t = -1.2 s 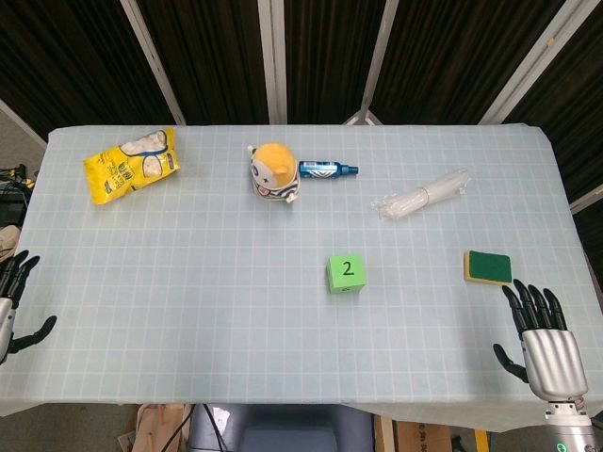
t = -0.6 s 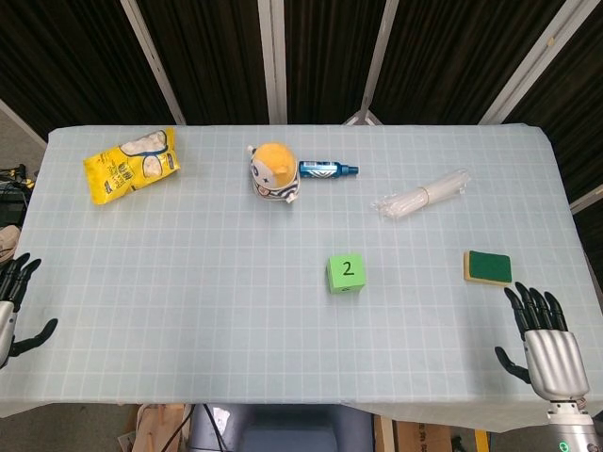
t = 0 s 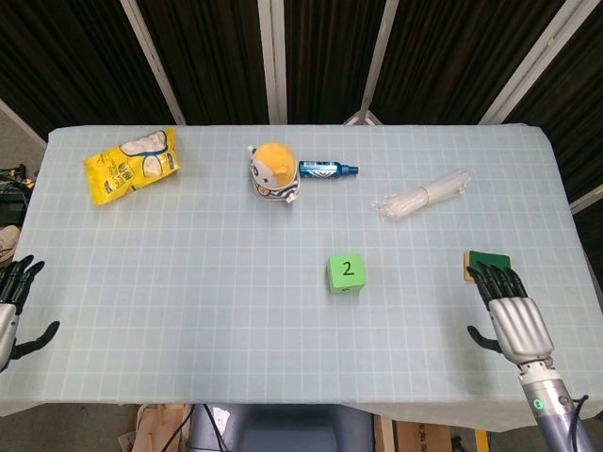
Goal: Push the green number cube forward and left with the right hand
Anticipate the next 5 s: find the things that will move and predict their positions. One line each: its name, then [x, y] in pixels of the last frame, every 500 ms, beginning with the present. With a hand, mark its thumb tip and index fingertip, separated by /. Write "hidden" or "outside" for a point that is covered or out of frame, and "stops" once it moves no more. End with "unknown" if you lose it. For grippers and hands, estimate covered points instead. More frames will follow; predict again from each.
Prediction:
green number cube: [346, 273] [346, 273] [346, 273] [346, 273] [345, 274] [345, 277] [344, 283] [339, 295] [338, 300] [335, 306] [322, 312]
right robot hand: [469, 328]/[468, 267] [416, 295]/[408, 239] [383, 289]/[374, 238] [373, 290]/[362, 243] [371, 294]/[358, 248] [370, 300]/[356, 255] [374, 310]/[360, 266] [375, 330]/[359, 285] [380, 342]/[362, 298] [376, 363]/[354, 319] [358, 384]/[333, 340]

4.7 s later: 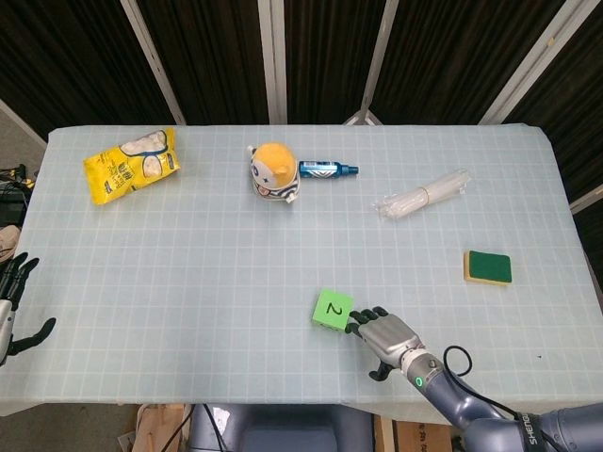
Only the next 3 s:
green number cube: [332, 310] [317, 312] [309, 308] [305, 300] stops
right robot hand: [371, 375]/[347, 331] [350, 387]/[324, 343] [330, 385]/[305, 339] [314, 375]/[291, 329] [309, 366]/[288, 320] [348, 350]/[329, 303] [426, 314]/[419, 259]

